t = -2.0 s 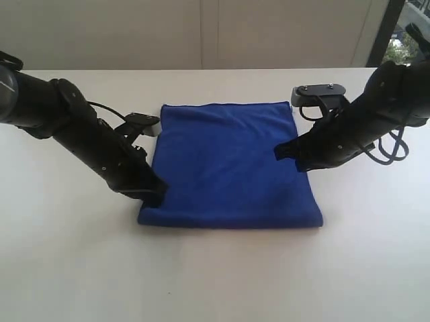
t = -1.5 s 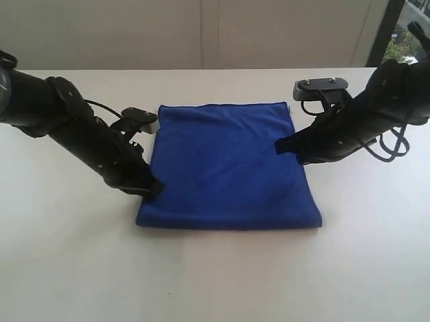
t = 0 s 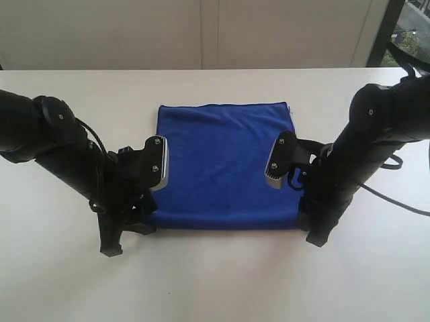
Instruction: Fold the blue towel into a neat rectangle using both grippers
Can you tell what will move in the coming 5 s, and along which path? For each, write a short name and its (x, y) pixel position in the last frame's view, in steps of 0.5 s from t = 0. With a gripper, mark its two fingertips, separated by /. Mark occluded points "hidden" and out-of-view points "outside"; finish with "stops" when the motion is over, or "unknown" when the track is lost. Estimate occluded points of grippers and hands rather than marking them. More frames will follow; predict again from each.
blue towel: (227, 168) (227, 168) (226, 168) (225, 164) (220, 161) (218, 178) (219, 173) (219, 165) (220, 155) stops
robot's left gripper: (152, 207)/(153, 232) (152, 209)/(153, 233) (152, 219)/(153, 222) (153, 204)/(154, 208) (138, 189)/(139, 192) (122, 200)/(123, 204) (135, 150)/(137, 153) (148, 121)/(150, 124) (146, 114)/(148, 116) (153, 107)/(155, 110) (157, 115)/(158, 117)
robot's right gripper: (300, 228)/(305, 207) (299, 237)/(304, 215) (302, 230)/(305, 214) (304, 216)/(304, 215) (305, 194)/(305, 193) (308, 202)/(309, 201) (301, 155)/(301, 154) (293, 122)/(293, 121) (291, 107)/(291, 106) (288, 110)/(289, 109) (287, 116)/(287, 115)

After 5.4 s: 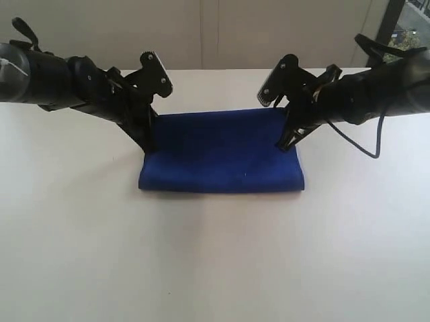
robot's left gripper: (157, 118)/(158, 120) (154, 117)/(156, 119) (151, 113)/(152, 115) (147, 108)/(156, 119) (143, 102)/(159, 122) (154, 106)/(155, 107) (157, 121)/(159, 122) (158, 131)/(159, 132) stops
robot's right gripper: (285, 115)/(286, 114) (285, 112)/(285, 111) (284, 110)/(285, 109) (282, 112)/(287, 106) (278, 117)/(291, 101) (289, 99)/(289, 99) (283, 119)/(284, 119) (286, 131)/(286, 130) (278, 139)/(278, 139) (280, 177)/(280, 177) (271, 149)/(271, 149)

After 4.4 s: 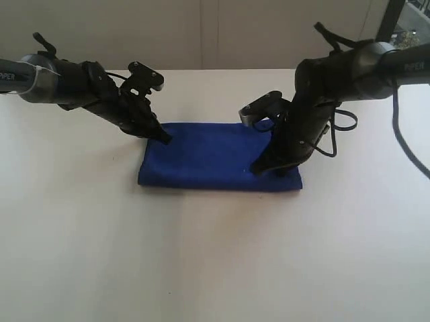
robot's left gripper: (157, 131)/(159, 132) (157, 131)/(159, 132) (157, 131)/(159, 131) (157, 131)/(159, 131) (149, 105)/(150, 106) (101, 125)/(103, 125) (67, 124)/(70, 124) outside outside stops
robot's right gripper: (279, 176)/(279, 176) (280, 161)/(280, 161) (257, 158)/(257, 158) (269, 143)/(269, 143) (287, 103)/(287, 103) (315, 121)/(315, 121) (370, 121)/(370, 121) outside outside outside outside

